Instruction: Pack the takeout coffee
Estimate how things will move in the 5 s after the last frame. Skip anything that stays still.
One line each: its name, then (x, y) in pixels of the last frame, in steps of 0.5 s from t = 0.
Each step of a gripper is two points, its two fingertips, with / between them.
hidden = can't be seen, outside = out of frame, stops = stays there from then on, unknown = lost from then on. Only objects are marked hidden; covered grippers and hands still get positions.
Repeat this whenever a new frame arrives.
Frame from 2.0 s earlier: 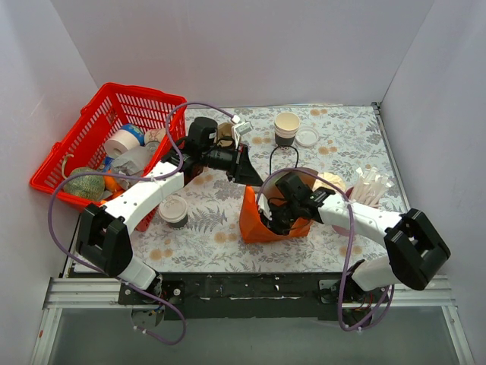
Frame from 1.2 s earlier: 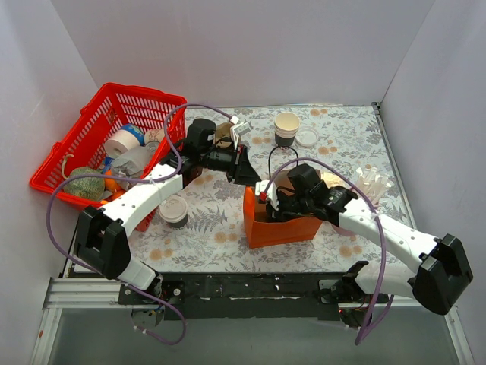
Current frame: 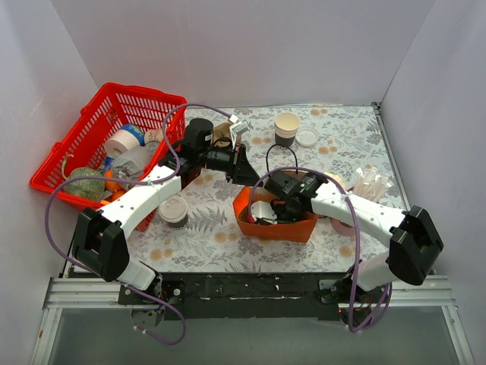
orange paper bag: (276, 208) (278, 207) (283, 210) (280, 206) (278, 210) (274, 212) (264, 205) (260, 204) stops
robot's left gripper: (264, 184)/(264, 184) (260, 176)/(261, 176) (263, 177)/(263, 177) (263, 176)/(263, 176) (257, 175)/(258, 175) (252, 181)/(253, 181) (224, 180)/(226, 180) (209, 184)/(232, 182) (185, 190)/(212, 176) (176, 196)/(197, 183) (171, 199)/(190, 188)
robot's right gripper: (292, 232)/(292, 232) (300, 233)/(300, 233) (310, 242)/(310, 242) (300, 223)/(300, 223) (293, 196)/(293, 196) (279, 169)/(294, 155) (289, 155)/(318, 143) (288, 159)/(318, 147) (290, 171)/(319, 158) (297, 168)/(327, 157) (299, 167)/(329, 157)

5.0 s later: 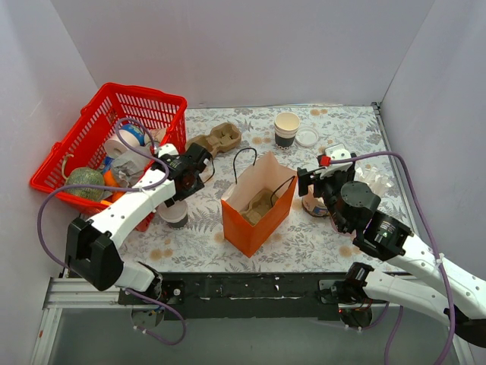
black coffee cup with white lid: (174, 211) (175, 211) (175, 211) (176, 210) (189, 206) (177, 214) (174, 210) (174, 210) (177, 206) (180, 201) (187, 166)
robot's left gripper: (171, 199)/(189, 189) (170, 203)/(186, 194) (172, 201)/(182, 195) (175, 200)/(185, 196) (194, 193)/(195, 193) (190, 200)/(190, 200) (175, 204)/(197, 196) (174, 206)/(192, 198) (176, 203)/(186, 198) (183, 195)/(186, 193) (180, 172)/(183, 170)

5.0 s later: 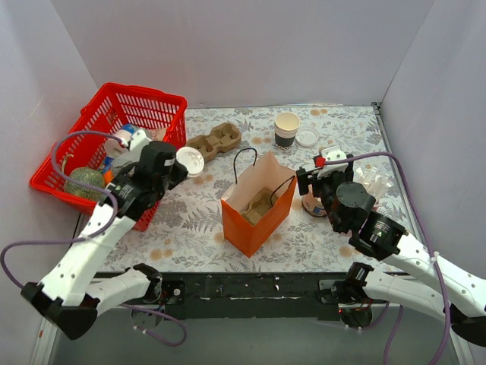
orange paper bag: (258, 204) (258, 204) (258, 204) (258, 204) (258, 204) (258, 204) (258, 203) (259, 203) (264, 204) (270, 203) (256, 185)
black coffee cup with white lid: (188, 163) (207, 114) (267, 152) (265, 167) (264, 174) (268, 179) (271, 187) (271, 187) (271, 193) (273, 197) (274, 182)
brown cardboard cup carrier: (259, 208) (259, 208) (259, 208) (259, 208) (259, 208) (259, 208) (259, 208) (260, 208) (261, 210) hidden (249, 187)
robot's left gripper: (179, 170)/(182, 167) (199, 119)/(201, 118) (252, 155)/(253, 154) (250, 167)/(252, 166) (250, 171)/(252, 170) (255, 177)/(257, 176) (258, 182)/(261, 181) (259, 183)/(262, 182) (261, 190)/(264, 188) (264, 197)/(267, 195) (266, 180)/(269, 179)
robot's right gripper: (301, 166)/(330, 157) (306, 164)/(335, 156) (317, 167)/(347, 162) (318, 167)/(347, 162) (319, 167)/(348, 162) (321, 166)/(350, 161) (322, 166)/(351, 161) (322, 165)/(351, 161) (322, 166)/(351, 161) (321, 168)/(350, 163) (305, 164)/(334, 156)

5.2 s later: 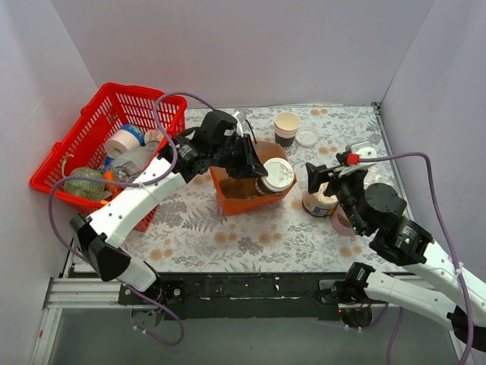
orange paper bag: (251, 179) (250, 177) (248, 169) (245, 162) stops
black coffee cup with white lid: (274, 176) (265, 171) (251, 162) (248, 158) (248, 153) (248, 151) (248, 150) (248, 150) (251, 148) (257, 144) (259, 145)
brown cardboard cup carrier: (249, 187) (246, 181) (244, 176) (242, 171) stops
robot's left gripper: (264, 175)/(267, 174) (255, 172)/(258, 171) (238, 162)/(241, 161) (236, 159)/(239, 157) (235, 154)/(238, 152) (236, 152)/(239, 150) (236, 152)/(239, 151) (236, 153)/(239, 151) (229, 157)/(243, 146) (204, 147)/(226, 133) (202, 157)/(218, 148)
robot's right gripper: (308, 162)/(336, 154) (285, 155)/(308, 144) (277, 156)/(294, 151) (263, 151)/(278, 146) (257, 151)/(270, 146) (255, 145)/(268, 143) (254, 145)/(264, 144) (259, 143)/(261, 143) (263, 142)/(265, 142) (268, 137)/(270, 137) (270, 137)/(272, 137)

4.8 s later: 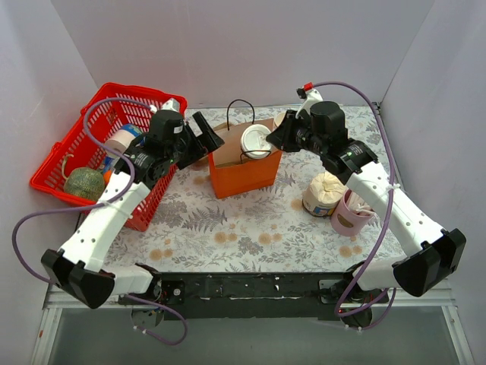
orange paper bag: (245, 160) (250, 163) (259, 175) (265, 187) (266, 192) (266, 194) stops
black coffee cup with white lid: (257, 144) (261, 145) (267, 155) (270, 169) (272, 177) (274, 180) (276, 184) (272, 187) (266, 184) (263, 191) (267, 192)
brown cardboard cup carrier: (243, 169) (247, 169) (256, 182) hidden hidden hidden (266, 202) (266, 202) (266, 202) (266, 202) hidden
robot's left gripper: (199, 155)/(222, 141) (212, 152)/(216, 150) (226, 162)/(227, 161) (229, 177)/(230, 176) (228, 179)/(230, 179) (229, 180)/(230, 179) (233, 184)/(235, 183) stops
robot's right gripper: (269, 137)/(271, 137) (274, 140)/(276, 140) (275, 148)/(277, 148) (281, 163)/(284, 163) (282, 170)/(285, 170) (286, 175)/(288, 174) (288, 179)/(290, 179) (286, 181)/(288, 181) (276, 175)/(278, 175) (272, 185)/(275, 185) (280, 186)/(282, 185)

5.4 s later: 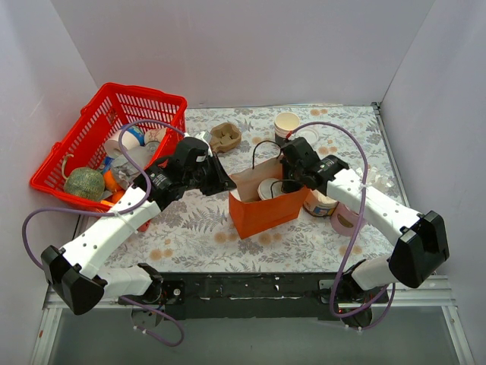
orange paper bag: (267, 198) (267, 198) (268, 197) (271, 196) (274, 194) (273, 193) (271, 192) (270, 189) stops
black coffee cup with white lid: (271, 192) (272, 192) (272, 192) (272, 190) (272, 188) (272, 187) (271, 186) (271, 178) (273, 166) (271, 163) (266, 170)
robot's right gripper: (284, 189)/(285, 189) (286, 188)/(287, 188) (285, 188)/(289, 188) (283, 187)/(291, 186) (286, 182)/(295, 182) (285, 181)/(294, 181) (285, 181)/(295, 181) (282, 172)/(295, 172) (284, 160)/(297, 160) (289, 151)/(294, 151) (285, 162)/(285, 162)

